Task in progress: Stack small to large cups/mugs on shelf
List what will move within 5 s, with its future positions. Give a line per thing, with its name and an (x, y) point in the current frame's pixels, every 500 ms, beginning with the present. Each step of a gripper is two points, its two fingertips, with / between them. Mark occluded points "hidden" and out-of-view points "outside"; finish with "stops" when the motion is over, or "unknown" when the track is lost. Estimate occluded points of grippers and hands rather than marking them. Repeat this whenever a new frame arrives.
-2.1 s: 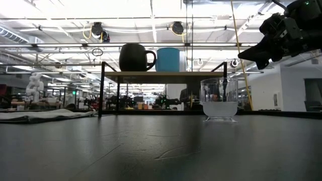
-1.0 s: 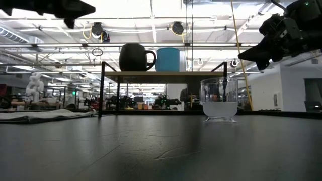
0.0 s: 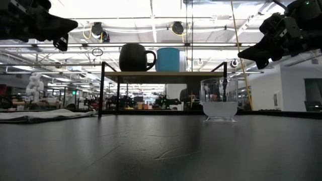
left gripper: (77, 23)/(76, 26) (77, 31)/(76, 33) (77, 39)/(76, 41) (76, 38)/(75, 41) (76, 39)/(75, 41) (76, 41)/(75, 43) (73, 40)/(72, 43) (73, 41)/(72, 43) stops
right gripper: (237, 54)/(238, 56) (239, 49)/(240, 51) (241, 44)/(242, 46) (245, 28)/(246, 31) (241, 51)/(242, 53) (235, 30)/(236, 33) (216, 23)/(218, 25) (220, 47)/(222, 48) (222, 61)/(224, 60) (223, 75)/(220, 65) (220, 79)/(217, 72)

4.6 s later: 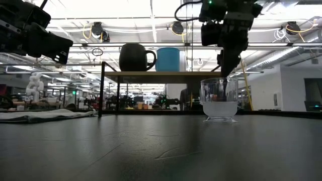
clear footed glass mug: (219, 100) (219, 100) (219, 100) (219, 100) (221, 99) (228, 95) (224, 90) (217, 61) (212, 36) (226, 16) (242, 25)
left gripper: (72, 42)/(71, 44) (72, 43)/(71, 46) (69, 42)/(69, 44) (69, 42)/(69, 44) (69, 41)/(69, 44) (65, 39)/(68, 45) (65, 39)/(68, 45) (65, 39)/(68, 45) (67, 40)/(68, 46) stops
right gripper: (224, 77)/(219, 65) (219, 80)/(217, 73) (221, 85)/(217, 76) (221, 90)/(217, 82) (221, 91)/(218, 84) (224, 93)/(222, 89) (221, 87)/(220, 84) (216, 59)/(214, 57) (214, 34)/(211, 33) (225, 18)/(224, 19) (236, 30)/(238, 32)

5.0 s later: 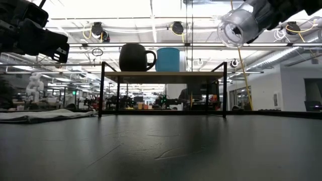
clear footed glass mug: (242, 25) (247, 31) (244, 30) (229, 23) (214, 15) (204, 16) (202, 29) (199, 42) (199, 53) (200, 58) (199, 59)
right gripper: (236, 30)/(238, 32) (243, 35)/(246, 38) (242, 34)/(246, 38) (229, 26)/(231, 29) (215, 18)/(216, 20) (205, 18)/(207, 19) (203, 29)/(205, 31) (200, 41)/(203, 42) (199, 52)/(201, 52) (199, 57)/(202, 57) (197, 58)/(200, 57)

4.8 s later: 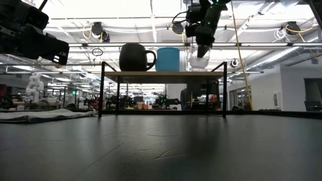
left gripper: (68, 44)/(68, 47) (67, 44)/(68, 48) (65, 45)/(68, 48) (65, 45)/(68, 48) (65, 45)/(68, 48) (65, 45)/(68, 48) (66, 43)/(68, 47) (67, 39)/(68, 44) (67, 38)/(68, 44) (68, 35)/(68, 42) (69, 36)/(69, 42)
right gripper: (198, 57)/(201, 57) (196, 59)/(199, 57) (194, 60)/(197, 57) (193, 53)/(196, 51) (192, 41)/(195, 40) (190, 28)/(192, 27) outside outside (281, 14)/(283, 16) (270, 15)/(272, 17) (256, 21)/(258, 22)

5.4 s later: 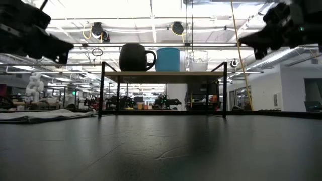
left gripper: (73, 45)/(72, 47) (77, 49)/(76, 51) (80, 53)/(79, 54) (84, 51)/(82, 53) (88, 50)/(86, 51) (91, 34)/(89, 35) (68, 24)/(67, 27) (65, 20)/(64, 23) (64, 20)/(63, 23) (65, 26)/(64, 29) (66, 27)/(65, 30)
right gripper: (238, 40)/(240, 42) (238, 49)/(240, 52) (239, 57)/(240, 59) (242, 55)/(243, 57) (245, 52)/(246, 55) (246, 47)/(247, 50) (251, 44)/(252, 47) (248, 41)/(249, 44) (247, 38)/(248, 41) stops

